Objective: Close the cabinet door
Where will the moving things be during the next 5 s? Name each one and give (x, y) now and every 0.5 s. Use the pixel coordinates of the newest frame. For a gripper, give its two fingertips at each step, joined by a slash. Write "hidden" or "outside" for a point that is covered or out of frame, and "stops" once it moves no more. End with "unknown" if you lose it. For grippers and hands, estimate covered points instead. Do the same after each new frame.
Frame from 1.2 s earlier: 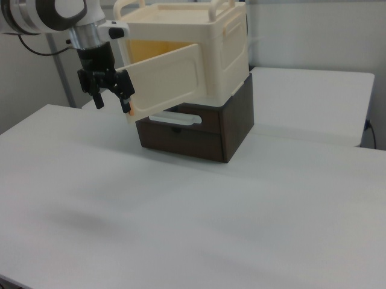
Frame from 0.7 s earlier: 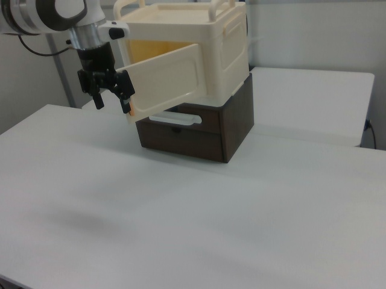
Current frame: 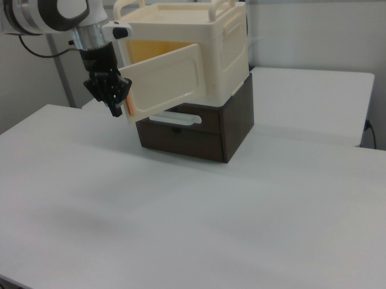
cream cabinet door: (164, 82) (162, 81) (161, 80) (163, 75) (165, 70) (167, 67) stops
gripper: (121, 116)/(117, 115) (125, 112)/(125, 112) (140, 99)/(139, 99) (149, 83)/(149, 83) (161, 65)/(161, 65) (162, 68)/(162, 68) (169, 59)/(169, 59) (169, 60)/(169, 60) (159, 87)/(159, 87) (139, 111)/(139, 111) (131, 117)/(125, 116)

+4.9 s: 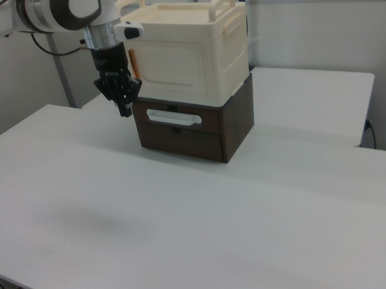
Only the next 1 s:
gripper: (129, 116)/(126, 115) (141, 115)/(119, 113) (143, 113)/(117, 111)

